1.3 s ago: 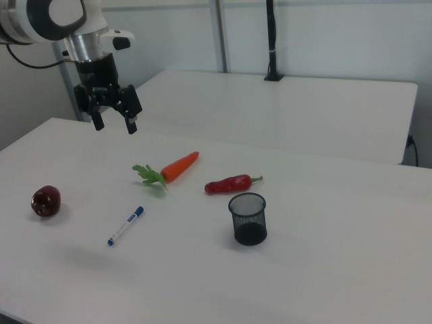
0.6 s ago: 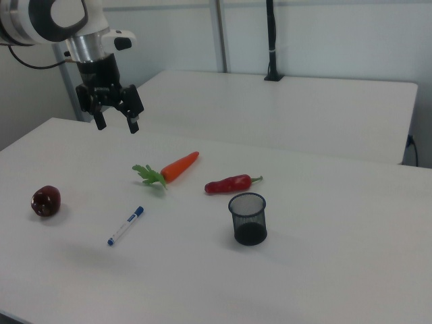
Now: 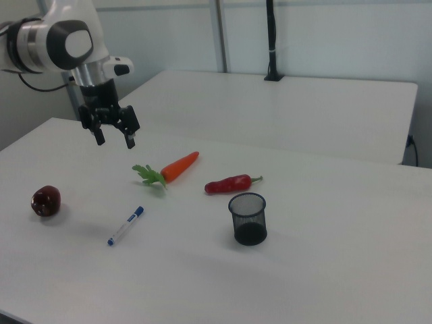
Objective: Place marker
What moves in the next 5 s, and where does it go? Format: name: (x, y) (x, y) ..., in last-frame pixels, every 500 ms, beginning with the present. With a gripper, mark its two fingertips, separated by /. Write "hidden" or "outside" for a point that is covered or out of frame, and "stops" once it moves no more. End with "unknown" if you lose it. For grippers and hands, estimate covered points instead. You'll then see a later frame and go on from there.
white marker with blue cap: (126, 226) (126, 226) (126, 226) (126, 227) (126, 227) (113, 205) (99, 182) (131, 173) (178, 168) (219, 166) (233, 178)
gripper: (132, 148)/(105, 145) (142, 182)/(115, 178) (147, 203)/(122, 200) (147, 215)/(130, 213) (141, 217)/(136, 216) (136, 213)/(132, 212) (117, 177)/(113, 176) (119, 149)/(115, 148) (183, 158)/(178, 157) (247, 144)/(242, 142) (272, 150)/(267, 148)

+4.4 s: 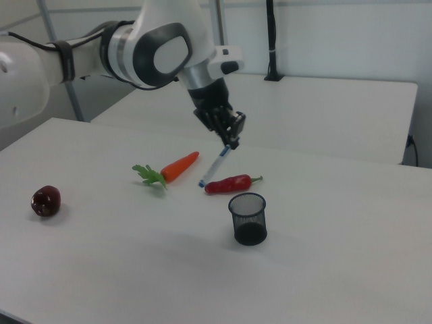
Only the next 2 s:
white marker with blue cap: (216, 164) (230, 176) (245, 188) (252, 202) (251, 211)
gripper: (236, 146)/(231, 145) (270, 147)/(265, 145) (271, 170)/(266, 169) (271, 176)/(259, 172) (262, 164)/(235, 157)

